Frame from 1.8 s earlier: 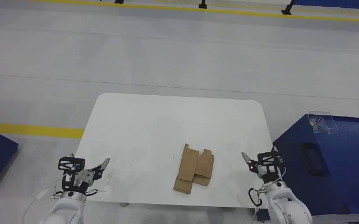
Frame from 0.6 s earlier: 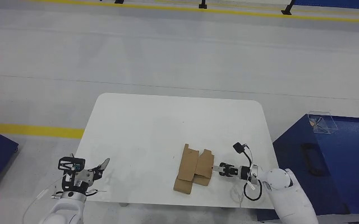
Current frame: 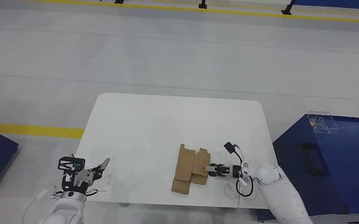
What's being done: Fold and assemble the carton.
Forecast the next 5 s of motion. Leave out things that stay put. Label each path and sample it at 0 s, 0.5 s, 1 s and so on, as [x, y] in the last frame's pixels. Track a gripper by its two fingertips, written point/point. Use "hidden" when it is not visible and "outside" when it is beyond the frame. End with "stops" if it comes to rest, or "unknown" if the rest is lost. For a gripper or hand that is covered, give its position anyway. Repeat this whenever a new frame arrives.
brown cardboard carton: [191, 169] [188, 167] [186, 145] [203, 132] [198, 135] [206, 138] [201, 140] [157, 140] [179, 136] [209, 136] [196, 140]
robot's right gripper: [204, 168]/[210, 170] [200, 163]/[203, 166] [195, 154]/[195, 154] [226, 134]/[225, 134] [223, 141]/[223, 141] [221, 147]/[221, 147] [195, 149]/[195, 150] [166, 157]/[166, 158] [181, 143]/[181, 143] [239, 145]/[238, 146] [213, 157]/[212, 156]

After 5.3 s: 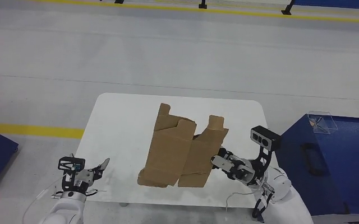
brown cardboard carton: [182, 151] [200, 138] [197, 142] [186, 174] [214, 179] [189, 164] [170, 152] [178, 155] [183, 158] [183, 155] [183, 151]
robot's right gripper: [212, 157]/[211, 157] [251, 140]/[252, 139] [220, 177]/[221, 177] [209, 196]/[209, 196] [234, 192]/[234, 191] [193, 170]/[193, 170] [195, 161]/[195, 161] [200, 157]/[200, 158] [200, 178]/[200, 178] [209, 150]/[209, 151] [204, 159]/[204, 159]

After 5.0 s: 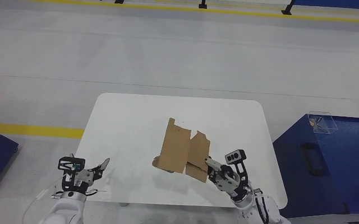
brown cardboard carton: [183, 151] [171, 163] [160, 176] [150, 183] [149, 165] [154, 160] [162, 163] [170, 167] [169, 180] [165, 195] [164, 205]
robot's left gripper: [74, 155]/[110, 159] [89, 156]/[118, 159] [129, 182]/[121, 176] [140, 187]/[138, 185] [138, 184]/[138, 184] [153, 161]/[153, 160] [162, 169]/[162, 168] [164, 171]/[163, 171] [124, 150]/[95, 141] [146, 164]/[122, 155] [163, 186]/[146, 174]
robot's right gripper: [204, 159]/[204, 159] [192, 165]/[192, 165] [175, 186]/[175, 187] [171, 187]/[171, 187] [181, 182]/[171, 185] [190, 192]/[194, 162] [174, 199]/[184, 169] [172, 186]/[172, 185] [176, 181]/[177, 180] [166, 210]/[166, 210] [164, 223]/[164, 223]

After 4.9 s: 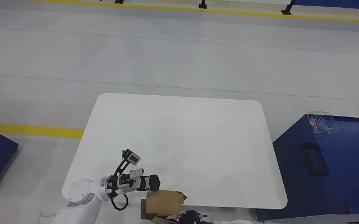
brown cardboard carton: [163, 207] [171, 199] [180, 190] [190, 178] [190, 186] [186, 194] [182, 199] [179, 201] [168, 187] [164, 176] [159, 164]
robot's left gripper: [161, 182]/[142, 170] [166, 185]/[152, 174] [166, 186]/[152, 174] [166, 186]/[152, 174] [157, 182]/[165, 177] [149, 179]/[167, 178] [149, 187]/[170, 193] [157, 189]/[172, 194] [168, 183]/[168, 183] [168, 176]/[168, 176] [168, 171]/[168, 171]
robot's right gripper: [164, 223]/[164, 222] [164, 221]/[164, 221] [185, 193]/[185, 193] [195, 184]/[195, 184] [195, 189]/[195, 189] [189, 196]/[189, 196] [186, 199]/[186, 199] [185, 202]/[185, 202] [188, 194]/[187, 187] [195, 197]/[191, 183] [211, 167]/[211, 156]

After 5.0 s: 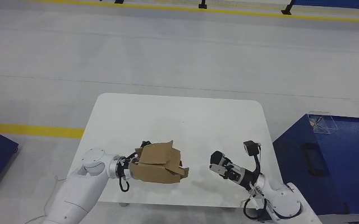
brown cardboard carton: [159, 164] [167, 165] [167, 163] [167, 164] [167, 166] [170, 170] [170, 169] [171, 167] [178, 174] [176, 173] [170, 161]
robot's left gripper: [168, 171]/[168, 171] [176, 174]/[176, 173] [176, 172]/[176, 171] [175, 169]/[175, 169] [176, 171]/[176, 171] [179, 179]/[179, 178] [183, 185]/[183, 185] [181, 174]/[180, 174] [187, 178]/[187, 178] [187, 177]/[187, 176] [180, 161]/[180, 161]
robot's right gripper: [211, 167]/[211, 156] [187, 175]/[198, 162] [181, 175]/[191, 164] [182, 182]/[191, 166] [183, 175]/[194, 162] [189, 164]/[201, 158] [196, 162]/[203, 157] [207, 167]/[210, 155] [195, 168]/[204, 156] [186, 169]/[198, 159] [209, 166]/[216, 154]

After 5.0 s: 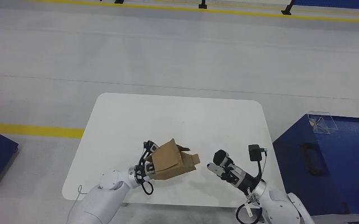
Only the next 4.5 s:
brown cardboard carton: [170, 161] [177, 162] [179, 162] [180, 163] [179, 162] [177, 161] [176, 161] [175, 162] [179, 163] [182, 164]
robot's left gripper: [180, 161]/[180, 161] [186, 161]/[186, 161] [186, 160]/[186, 160] [189, 162]/[189, 162] [186, 159]/[186, 159] [186, 159]/[186, 159] [186, 160]/[186, 160] [187, 161]/[187, 161] [191, 164]/[191, 164] [193, 164]/[192, 164]
robot's right gripper: [209, 166]/[216, 154] [191, 165]/[208, 154] [197, 154]/[216, 143] [196, 140]/[225, 129] [183, 150]/[212, 136] [196, 143]/[224, 133] [190, 166]/[204, 161] [197, 163]/[205, 156] [198, 161]/[205, 154] [194, 162]/[206, 154]

